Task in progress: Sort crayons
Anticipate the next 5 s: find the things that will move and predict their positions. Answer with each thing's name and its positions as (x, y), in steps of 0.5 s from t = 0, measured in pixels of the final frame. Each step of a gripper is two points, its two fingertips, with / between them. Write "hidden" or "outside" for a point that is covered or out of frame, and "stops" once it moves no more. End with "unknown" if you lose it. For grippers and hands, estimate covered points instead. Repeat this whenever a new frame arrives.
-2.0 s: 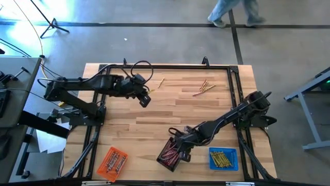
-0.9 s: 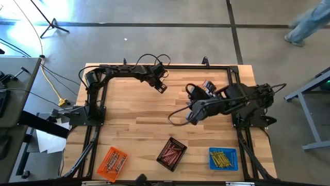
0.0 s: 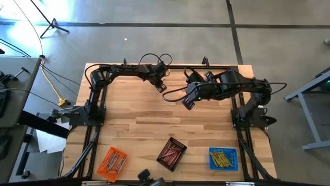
yellow crayon: hidden hidden hidden hidden (191, 107) (192, 106) (192, 105) (192, 103) (196, 113) (201, 129) hidden
robot's left gripper: (159, 83)/(160, 85) (160, 87)/(160, 87) (179, 93)/(179, 93) (187, 104)/(187, 104) (189, 110)/(189, 110) (191, 108)/(191, 108) (191, 108)/(191, 108) (191, 105)/(191, 105) (190, 107)/(191, 110) (189, 115)/(189, 118) (188, 115)/(189, 118)
robot's right gripper: (187, 90)/(190, 87) (186, 96)/(189, 93) (195, 117)/(197, 114) (210, 119)/(212, 116) (211, 109)/(212, 108) (203, 104)/(205, 103) (194, 98)/(196, 97) (188, 98)/(190, 98) (191, 101)/(191, 101) (203, 144)/(203, 144) (218, 162)/(219, 161)

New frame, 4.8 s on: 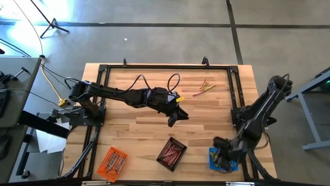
pink crayon: (199, 94) (199, 94) (199, 94) (199, 94) hidden (199, 93) (199, 92) (198, 94) (195, 101) hidden hidden
robot's left gripper: (188, 116)/(189, 118) (188, 115)/(189, 118) (189, 106)/(190, 109) (191, 101)/(192, 104) (195, 93)/(196, 96) (196, 90)/(197, 93) (194, 92)/(195, 95) (193, 95)/(194, 95) (189, 102)/(189, 102) (170, 123)/(170, 123) (170, 143)/(170, 143)
robot's right gripper: (215, 162)/(215, 161) (221, 164)/(222, 162) (219, 161)/(220, 159) (212, 153)/(214, 151) (210, 146)/(211, 145) (216, 140)/(217, 138) (217, 133)/(218, 132) (217, 132)/(218, 131) (216, 129)/(217, 128) (214, 125)/(215, 124) (214, 126)/(215, 124)

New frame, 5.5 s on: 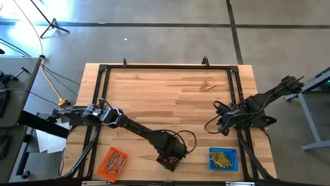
yellow crayon: (209, 88) (209, 88) hidden hidden hidden hidden (212, 89) (214, 94) hidden hidden hidden
robot's left gripper: (165, 150)/(165, 152) (170, 135)/(171, 138) (166, 93)/(167, 96) (158, 67)/(159, 71) (153, 53)/(155, 56) stops
robot's right gripper: (217, 124)/(218, 122) (215, 105)/(217, 104) (210, 97)/(211, 95) (214, 96)/(215, 94) (211, 88)/(212, 86) (210, 89)/(210, 87) (210, 91)/(210, 89) (213, 97)/(214, 96) (212, 102)/(212, 102) (223, 142)/(223, 142) (222, 157)/(223, 156)

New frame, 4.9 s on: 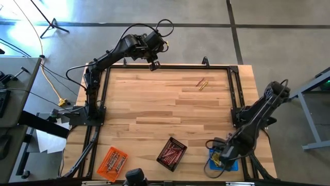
robot's left gripper: (152, 51)/(154, 55) (152, 51)/(154, 55) (153, 53)/(155, 56) (156, 57)/(158, 60) (180, 69)/(181, 72) (193, 76)/(194, 79) (199, 79)/(200, 81) (199, 79)/(200, 82) (199, 84)/(200, 87) (174, 83)/(175, 86) (168, 78)/(169, 81)
robot's right gripper: (224, 157)/(224, 157) (220, 158)/(221, 156) (217, 119)/(218, 117) (200, 91)/(202, 90) (213, 100)/(215, 99) (214, 103)/(216, 102) (220, 103)/(222, 102) (221, 104)/(223, 102) (220, 95)/(221, 94) (208, 92)/(210, 90) (201, 91)/(202, 90)

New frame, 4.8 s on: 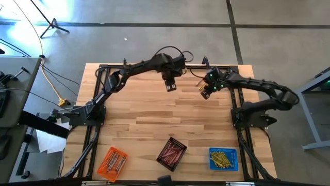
yellow crayon: (204, 86) hidden hidden hidden hidden hidden hidden hidden hidden hidden (212, 95)
robot's left gripper: (169, 80)/(170, 83) (164, 73)/(165, 77) (150, 57)/(152, 61) (148, 56)/(150, 59) (148, 56)/(150, 59) (148, 56)/(150, 59) (148, 58)/(151, 61) (149, 58)/(151, 62) (149, 61)/(151, 65) stops
robot's right gripper: (203, 91)/(204, 90) (201, 92)/(200, 90) (203, 92)/(202, 90) (202, 89)/(201, 87) (202, 90)/(202, 88) (205, 92)/(204, 91) (206, 97)/(205, 95) (207, 98)/(207, 96) (213, 99)/(213, 97) (213, 100)/(213, 99) (211, 96)/(211, 96)

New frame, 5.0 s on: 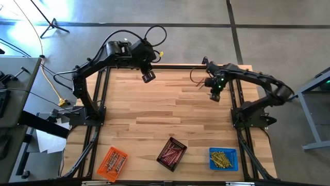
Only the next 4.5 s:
yellow crayon: (212, 95) hidden hidden hidden hidden (219, 154) stops
robot's left gripper: (150, 62)/(152, 66) (149, 62)/(151, 66) (149, 62)/(151, 66) (150, 62)/(151, 66) (151, 62)/(152, 65) (151, 61)/(152, 65) (150, 52)/(151, 56) (146, 46)/(148, 50) stops
robot's right gripper: (211, 96)/(211, 96) (210, 114)/(210, 114) (219, 158)/(219, 157) (220, 162)/(220, 161) (210, 152)/(211, 150) (197, 110)/(198, 108) (199, 90)/(199, 87) (202, 90)/(202, 87) stops

